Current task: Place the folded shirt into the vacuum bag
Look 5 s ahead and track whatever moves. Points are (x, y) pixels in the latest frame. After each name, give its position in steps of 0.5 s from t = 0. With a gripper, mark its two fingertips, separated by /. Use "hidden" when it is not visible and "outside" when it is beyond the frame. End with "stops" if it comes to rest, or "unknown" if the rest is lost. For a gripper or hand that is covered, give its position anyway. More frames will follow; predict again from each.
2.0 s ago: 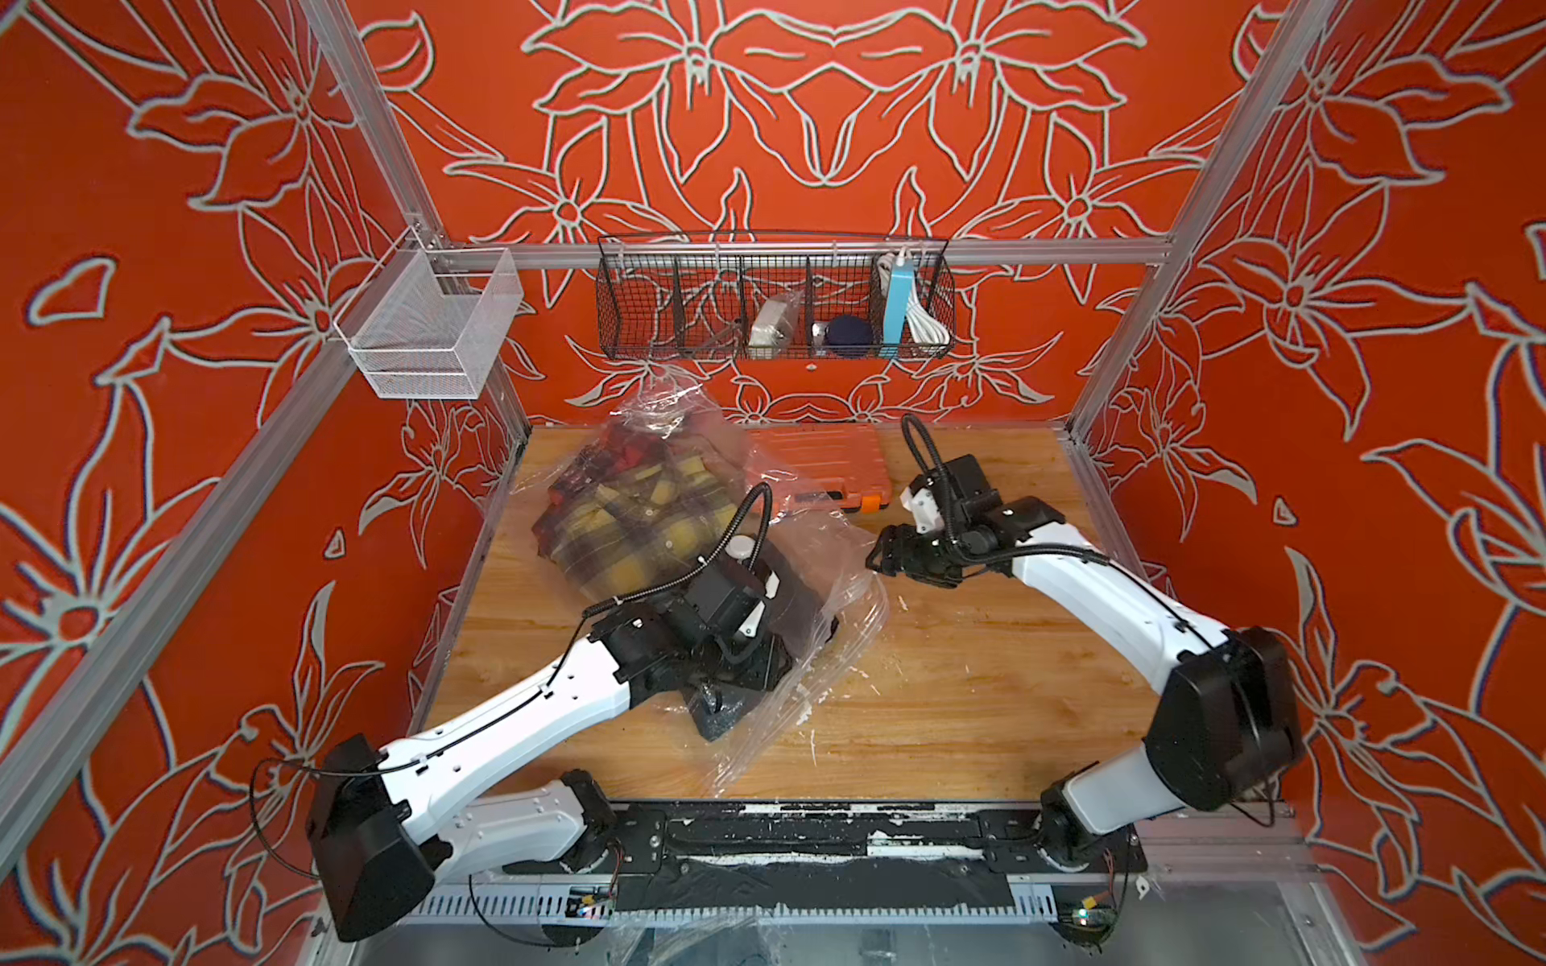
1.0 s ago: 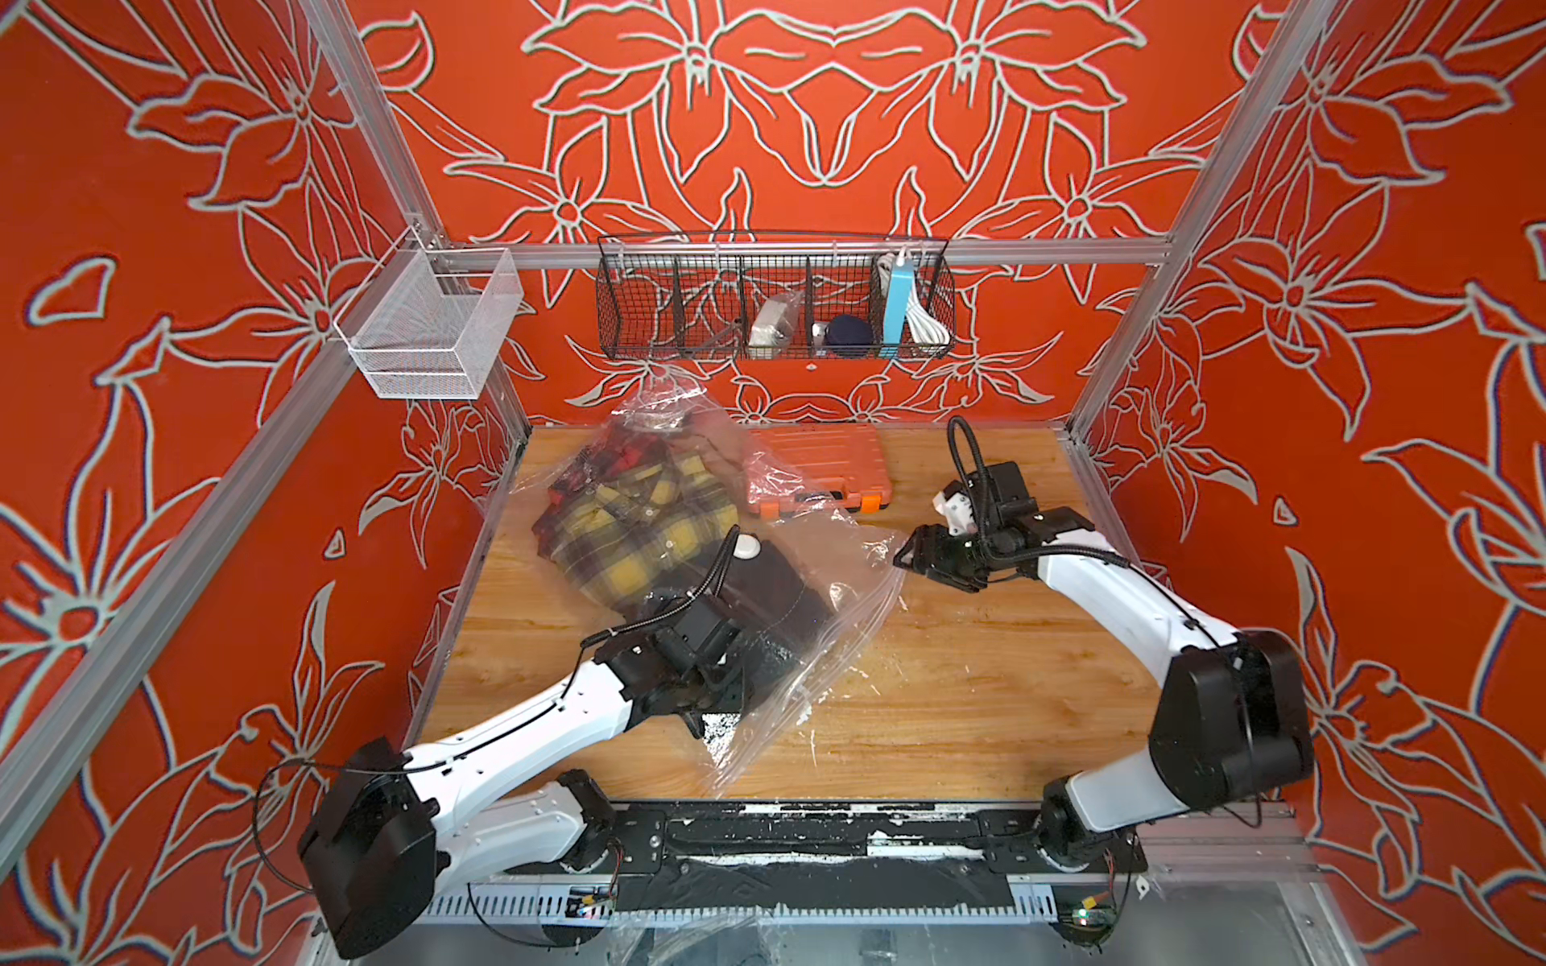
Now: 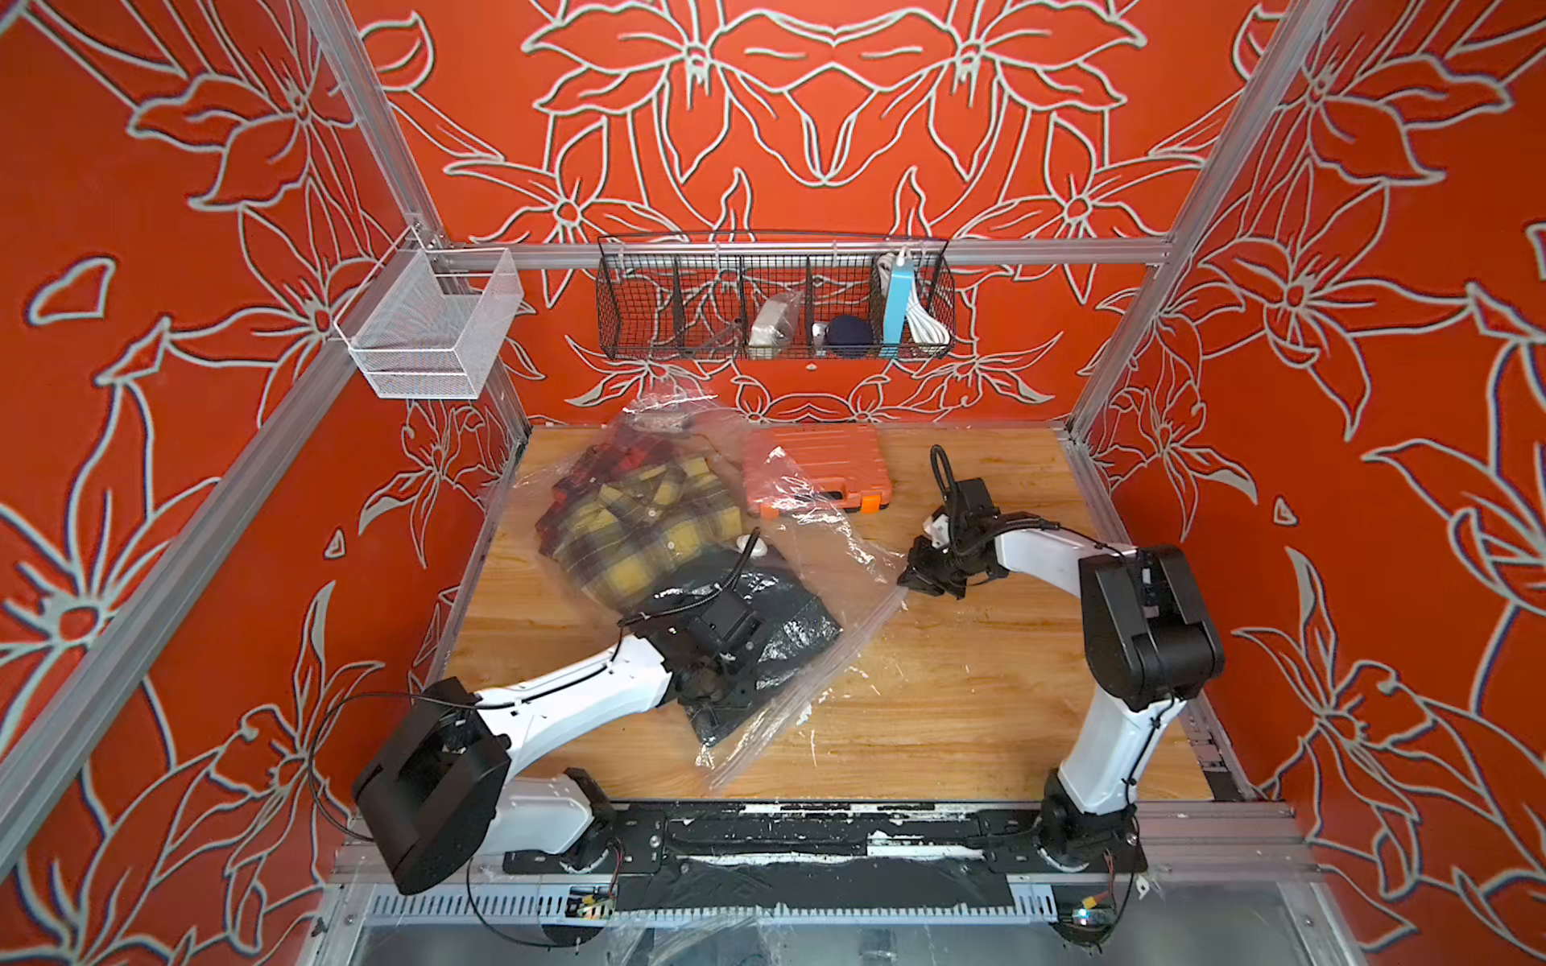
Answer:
clear vacuum bag with clothes: (705, 565) (705, 565) (705, 565) (704, 562) (694, 537) (699, 541) (709, 561) (713, 570) (713, 570) (713, 570) (700, 533)
dark folded shirt: (746, 633) (746, 633) (746, 633) (744, 631) (720, 610) (738, 633) (751, 650) (756, 657) (756, 657) (756, 657) (719, 613)
left gripper: (730, 703)/(754, 688) (767, 720)/(771, 704) (798, 735)/(786, 718) (792, 729)/(780, 712) (763, 675)/(764, 663) (783, 692)/(795, 678) (778, 698)/(793, 682) (760, 691)/(779, 679) (808, 745)/(796, 728) (818, 752)/(807, 733) (771, 676)/(772, 661)
right gripper: (899, 577)/(903, 584) (896, 570)/(901, 578) (893, 565)/(898, 572) (891, 558)/(896, 565) (875, 475)/(880, 482) (884, 497)/(889, 504) (895, 521)/(899, 528) (896, 525)/(901, 532) (896, 520)/(901, 527) (895, 516)/(899, 523) (881, 445)/(886, 452)

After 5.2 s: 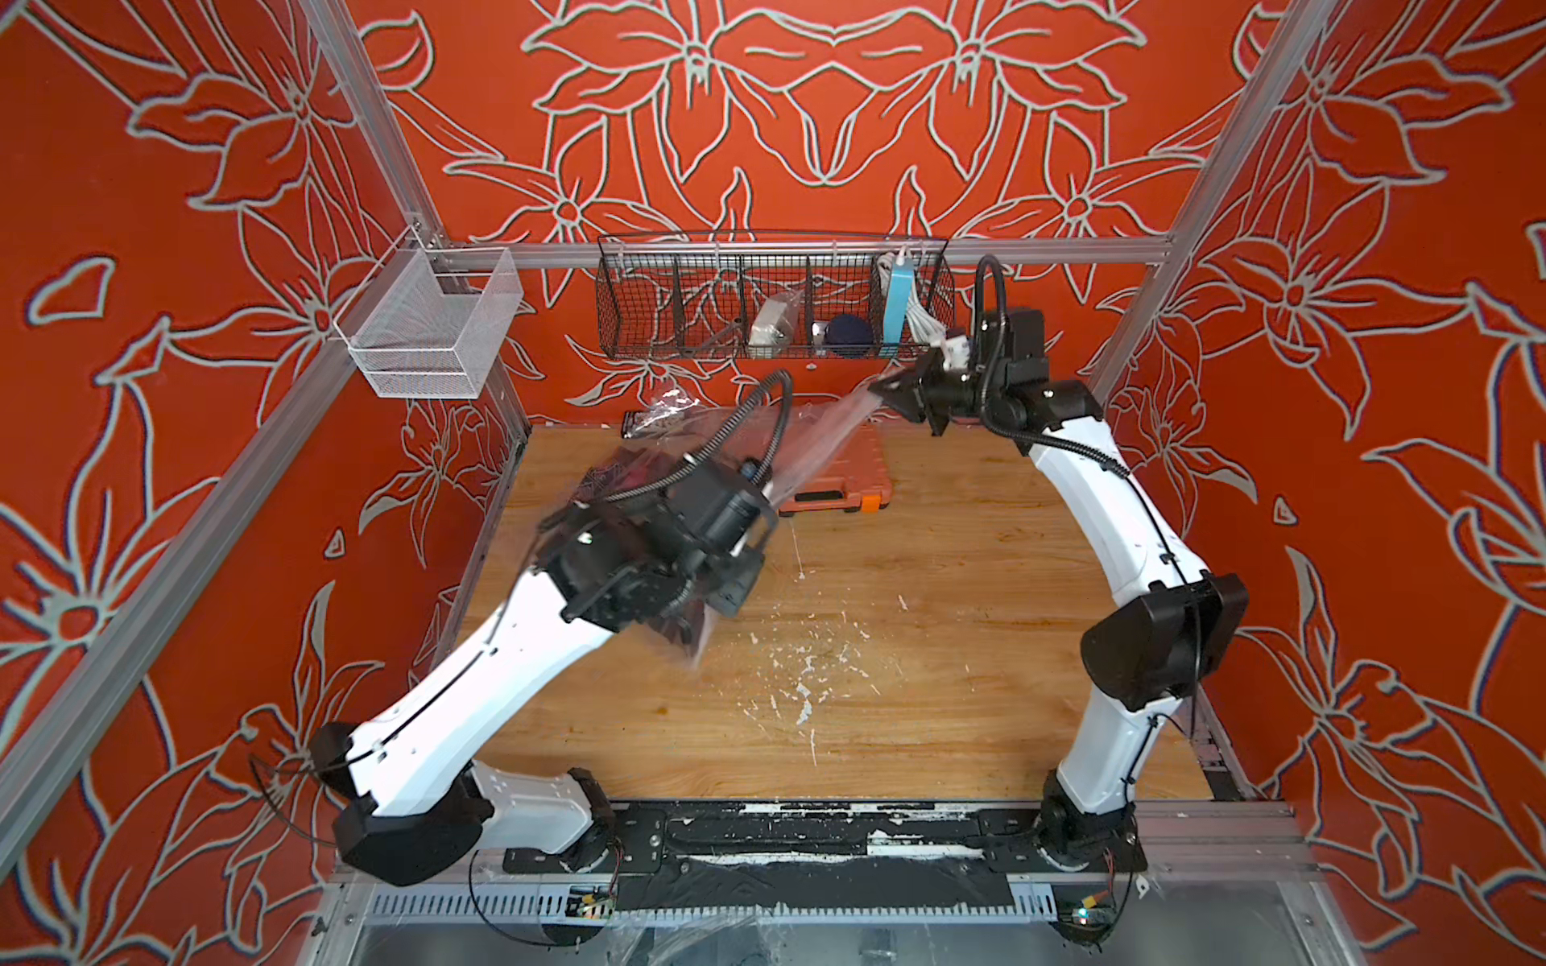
clear vacuum bag with clothes: (688, 500) (705, 490) (703, 496) (701, 501) (710, 524) (705, 495) (763, 575) (763, 581) (765, 588) stops
dark folded shirt: (686, 575) (691, 555) (691, 558) (691, 560) (703, 575) (691, 555) (788, 630) (796, 640) (780, 644) (763, 652) (763, 652)
left gripper: (727, 609)/(737, 597) (737, 577)/(749, 565) (741, 560)/(753, 548) (746, 542)/(758, 530) (744, 577)/(756, 565) (730, 587)/(742, 575) (804, 683)/(829, 662) (704, 679)/(734, 664) (655, 634)/(686, 622) (714, 613)/(744, 601) (863, 671)/(885, 657)
right gripper: (870, 384)/(874, 391) (884, 362)/(889, 369) (891, 366)/(896, 373) (897, 369)/(902, 376) (901, 406)/(906, 413) (903, 365)/(908, 372) (957, 490)/(961, 497) (959, 528)/(963, 536) (951, 575)/(956, 582) stops

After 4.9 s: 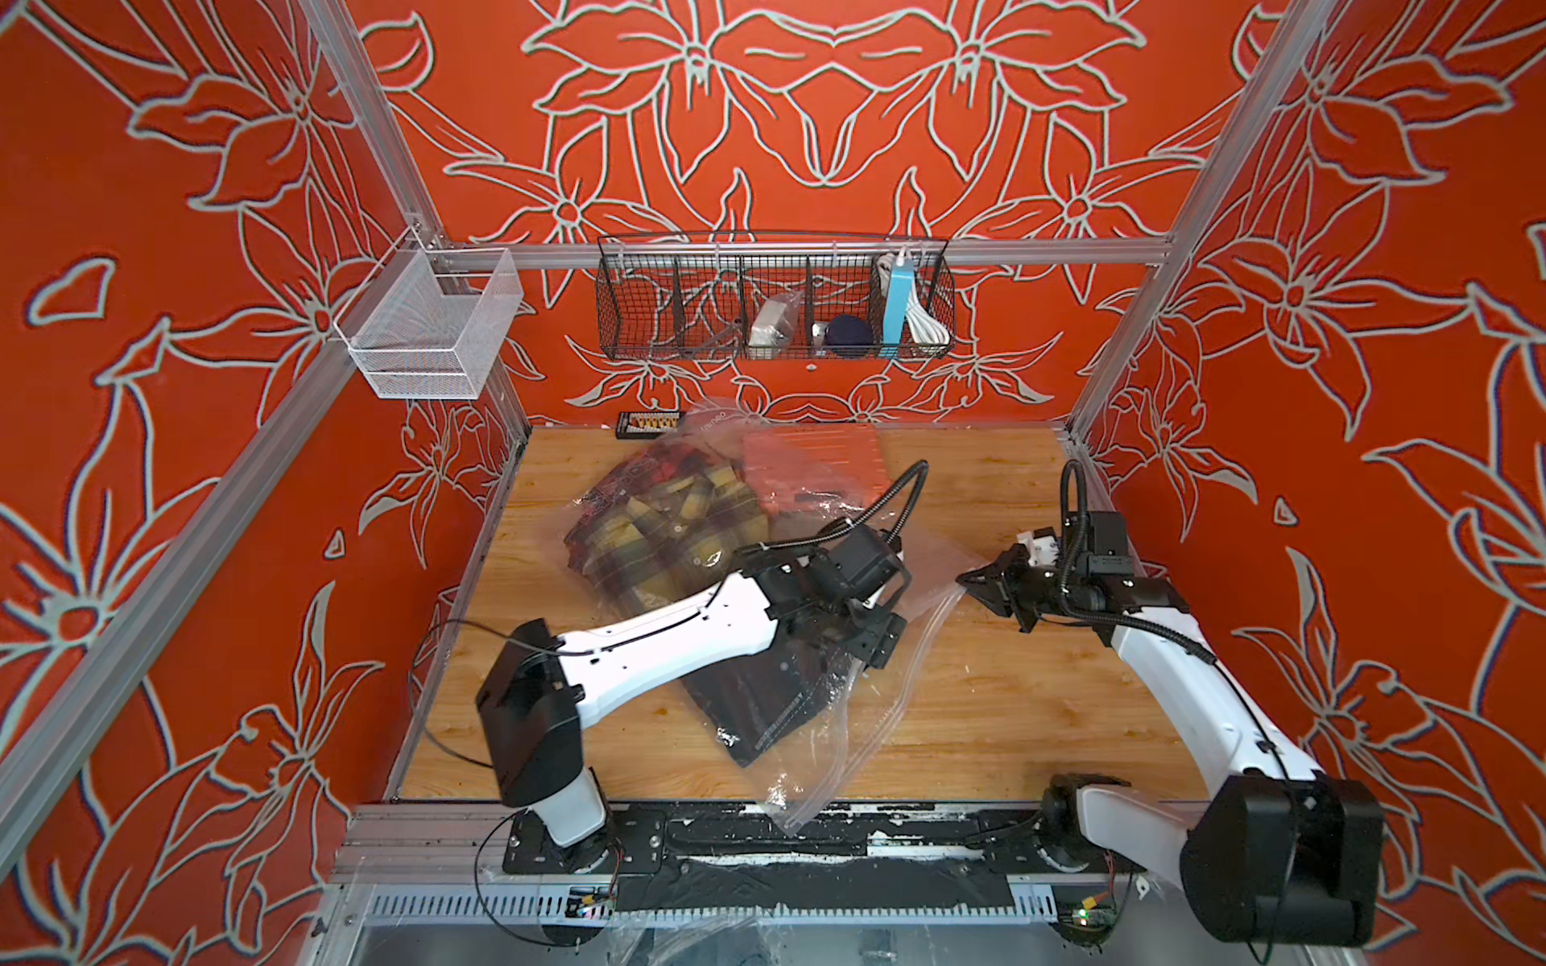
clear vacuum bag with clothes: (761, 594) (761, 594) (759, 592) (740, 586) (714, 585) (695, 589) (693, 591) (691, 592) (691, 592) (694, 599) (697, 607)
dark folded shirt: (763, 652) (763, 652) (763, 652) (746, 656) (713, 663) (683, 669) (680, 669) (676, 669) (676, 669) (683, 671) (692, 674)
left gripper: (853, 669)/(877, 657) (906, 679)/(918, 659) (890, 677)/(897, 658) (849, 641)/(856, 631) (794, 616)/(801, 611) (751, 613)/(758, 608) (747, 612)/(755, 607) (744, 611)/(751, 606) (740, 609)/(747, 604) (767, 590)/(775, 584) (803, 567)/(812, 559)
right gripper: (957, 575)/(961, 582) (964, 570)/(969, 577) (959, 556)/(964, 563) (961, 501)/(973, 522) (942, 482)/(945, 515) (908, 500)/(893, 537) (883, 503)/(875, 527) (858, 505)/(858, 517) (856, 503)/(856, 513) (854, 511)/(855, 520) (854, 521)/(855, 529)

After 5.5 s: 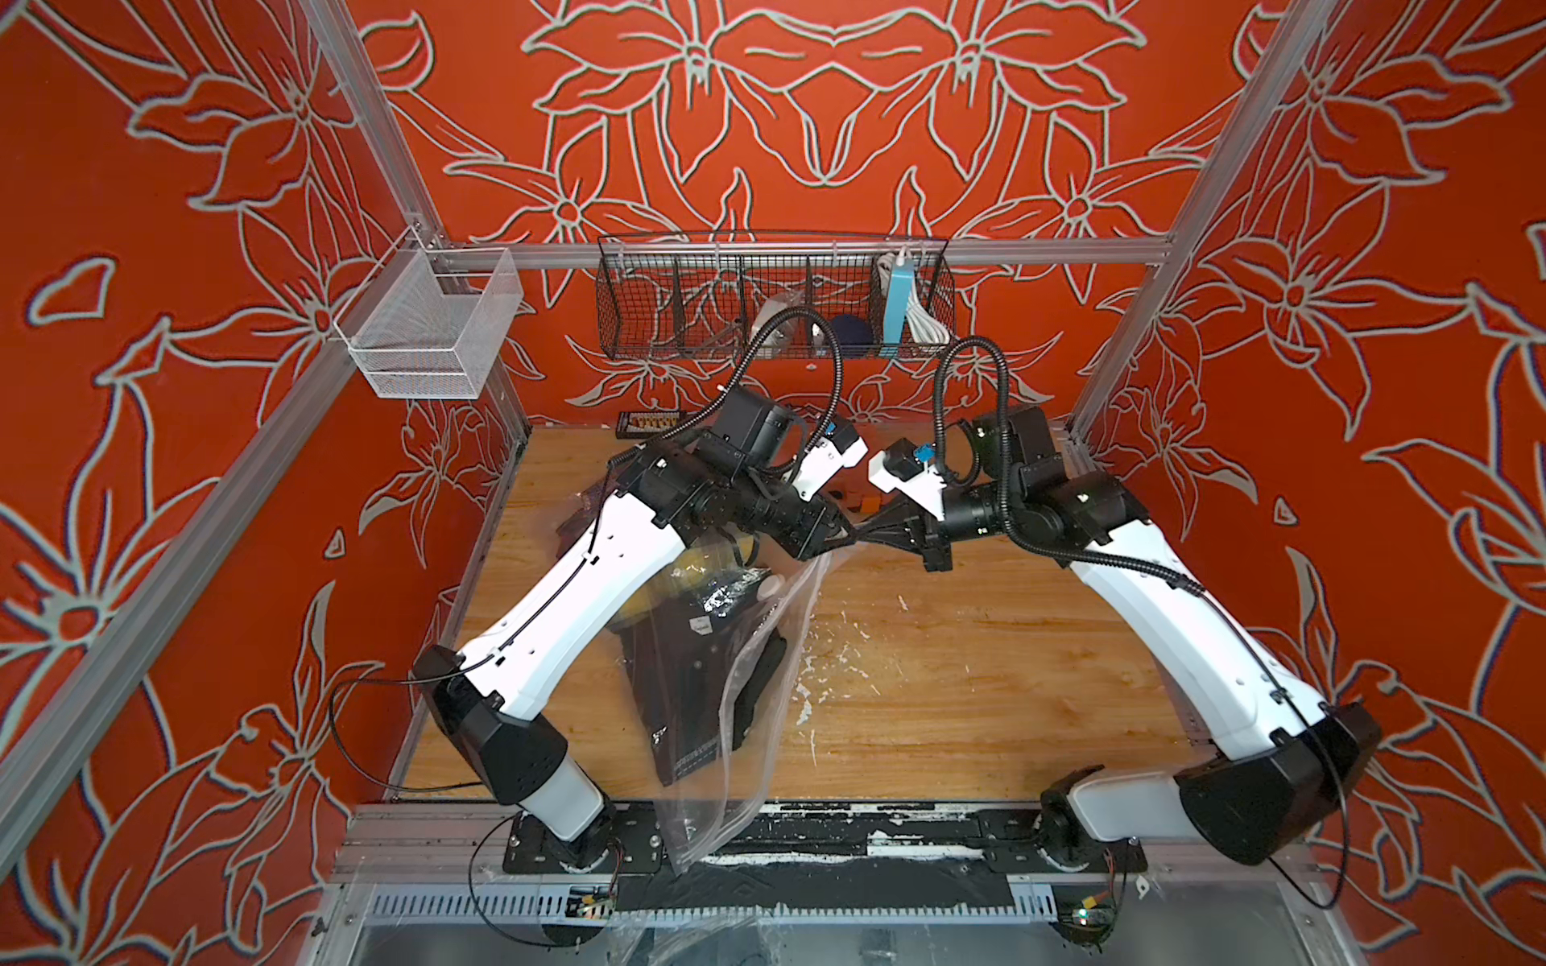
left gripper: (838, 543)/(848, 534) (841, 553)/(850, 543) (831, 575)/(841, 565) (833, 593)/(845, 583) (841, 575)/(853, 566) (841, 566)/(853, 557) (839, 562)/(851, 552) (838, 571)/(850, 561) (833, 582)/(845, 572) (818, 601)/(829, 591) (806, 618)/(815, 608)
right gripper: (853, 531)/(855, 539) (858, 536)/(860, 543) (860, 551)/(862, 558) (860, 547)/(862, 554) (860, 544)/(862, 551) (859, 542)/(862, 550) (858, 541)/(860, 549) (861, 549)/(863, 556) (864, 553)/(866, 560) (873, 542)/(875, 549) (893, 512)/(895, 519)

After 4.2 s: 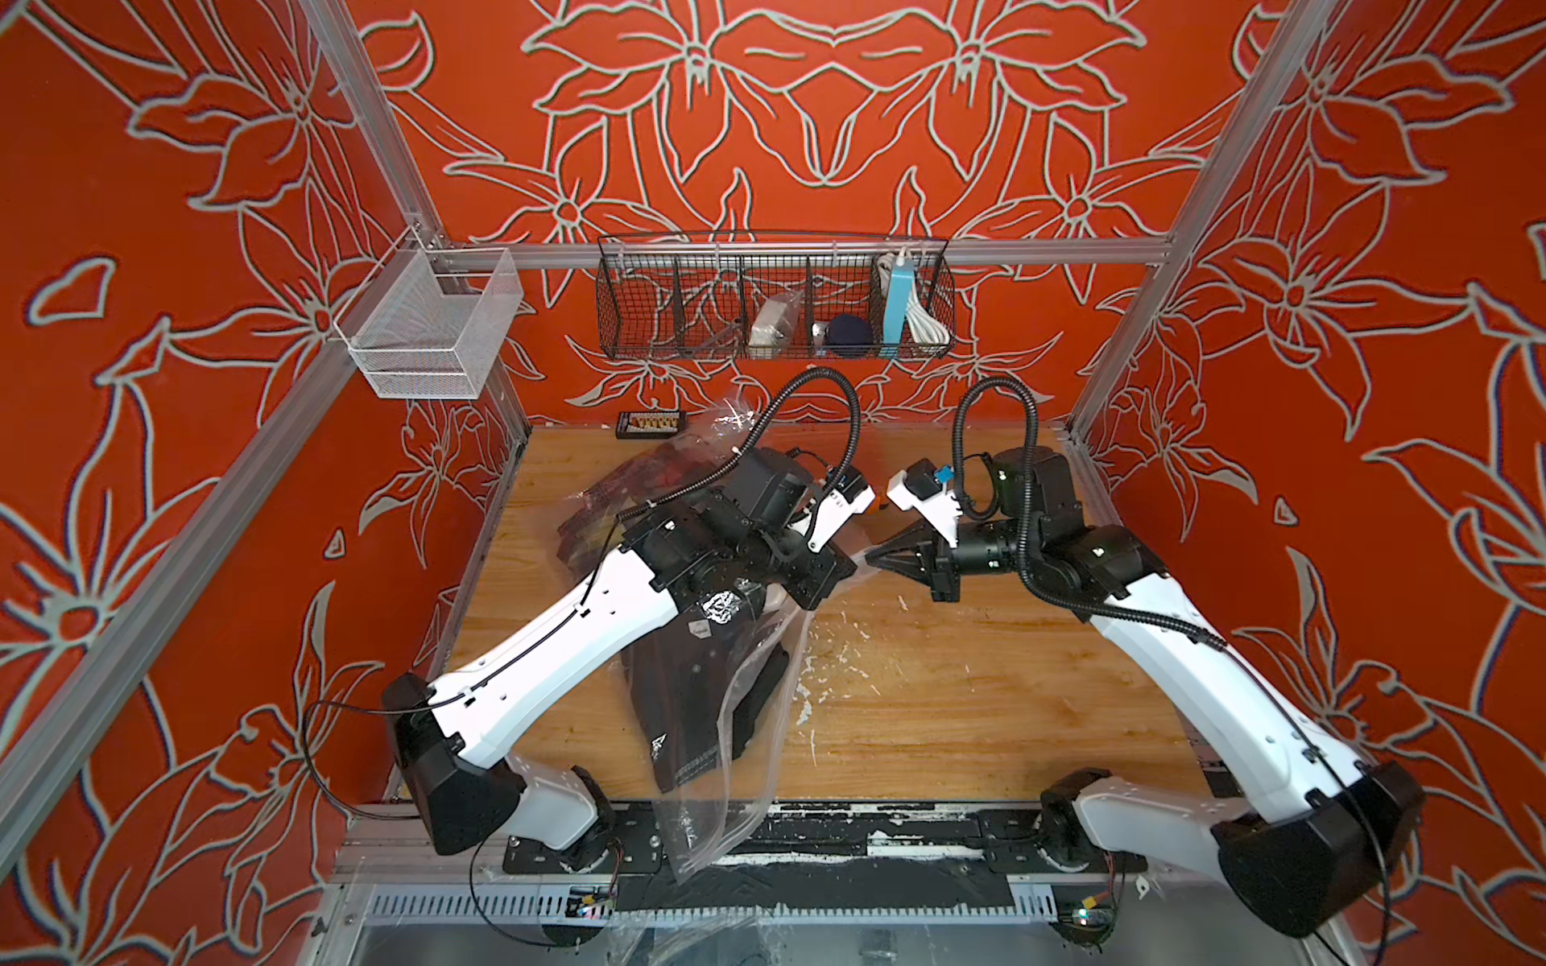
clear vacuum bag with clothes: (700, 621) (703, 613) (712, 594) (715, 575) (715, 567) (705, 548) stops
dark folded shirt: (703, 683) (703, 681) (714, 668) (720, 657) (712, 649) (697, 629) stops
left gripper: (831, 584)/(843, 575) (812, 609)/(821, 599) (800, 625)/(810, 616) (783, 647)/(792, 640) (766, 637)/(776, 630) (747, 615)/(757, 608) (741, 609)/(750, 602) (739, 613)/(749, 606) (736, 617)/(746, 610) (737, 623)/(746, 616) (752, 631)/(762, 623)
right gripper: (865, 553)/(867, 560) (877, 536)/(879, 543) (899, 504)/(901, 511) (918, 481)/(920, 488) (933, 482)/(935, 489) (941, 483)/(931, 508) (892, 492)/(885, 528) (824, 505)/(831, 543) (820, 510)/(827, 540) (820, 519)/(825, 539) (827, 523)/(832, 535)

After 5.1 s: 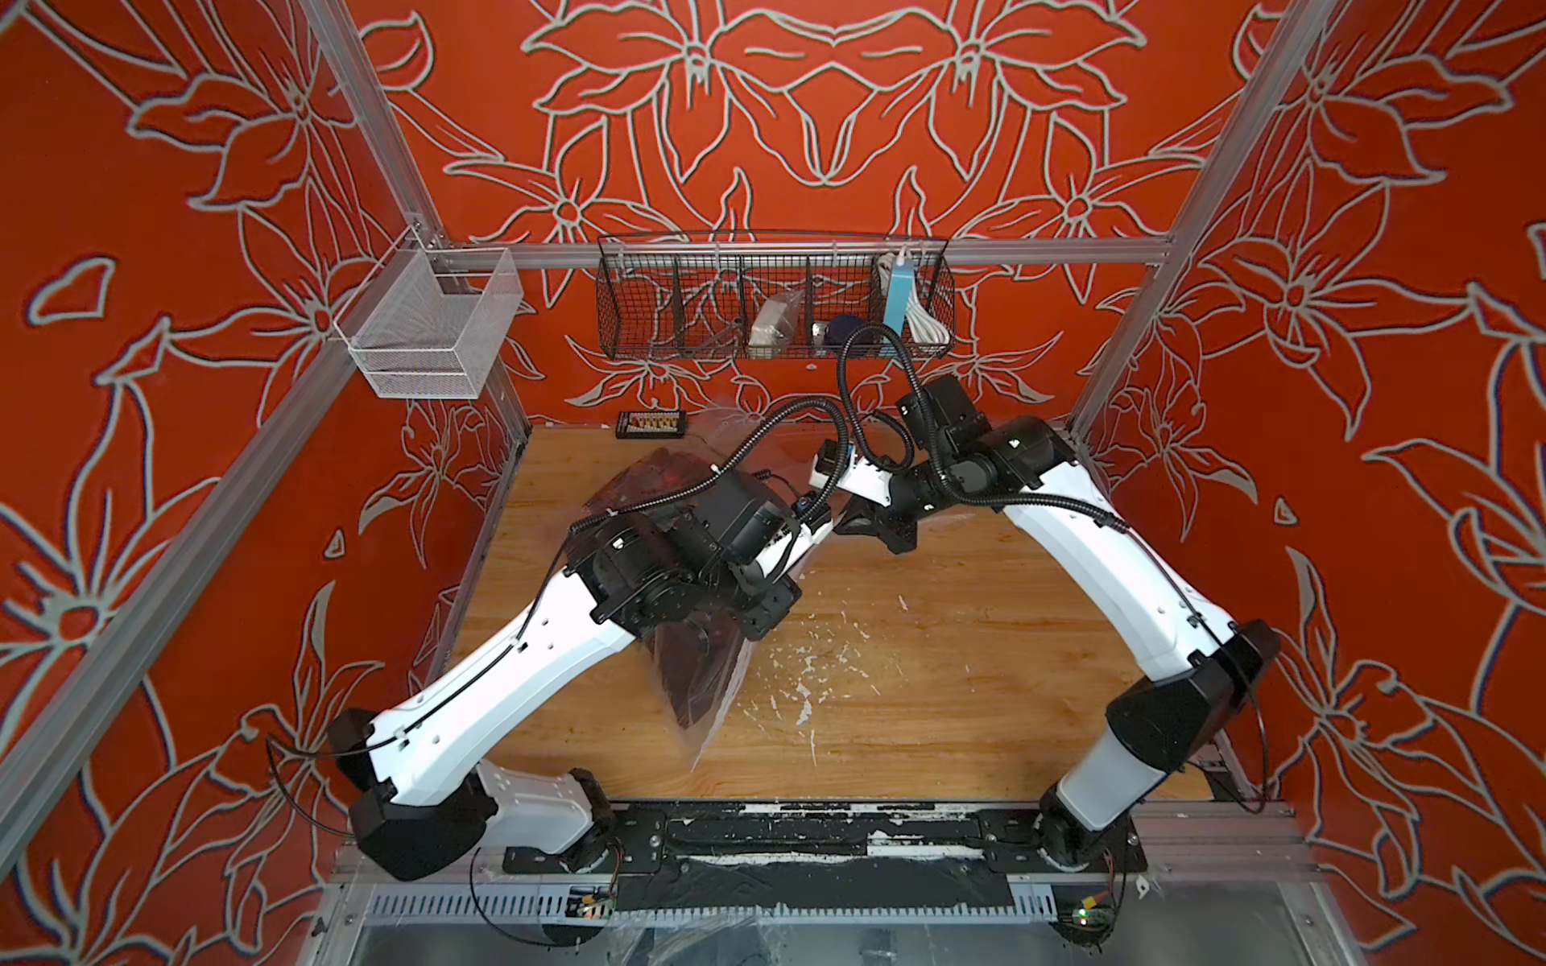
clear vacuum bag with clothes: (700, 553) (713, 545) (722, 541) (731, 545) (755, 551) (788, 554) (802, 560) stops
dark folded shirt: (703, 630) (727, 615) (745, 605) (758, 608) (793, 611) (840, 609) (860, 609) stops
left gripper: (761, 633)/(771, 625) (770, 654)/(780, 647) (775, 672)/(785, 665) (783, 691)/(794, 682) (845, 688)/(859, 677) (933, 660)/(955, 646) (845, 650)/(876, 636) (706, 628)/(734, 621) (649, 615)/(674, 611) (635, 609)/(662, 604) (628, 601)/(655, 597)
right gripper: (831, 522)/(836, 531) (857, 496)/(861, 504) (875, 480)/(880, 487) (894, 475)/(900, 483) (934, 489)/(942, 501) (980, 515)/(990, 531) (967, 559)/(980, 577) (955, 595)/(964, 622) (976, 584)/(984, 616) stops

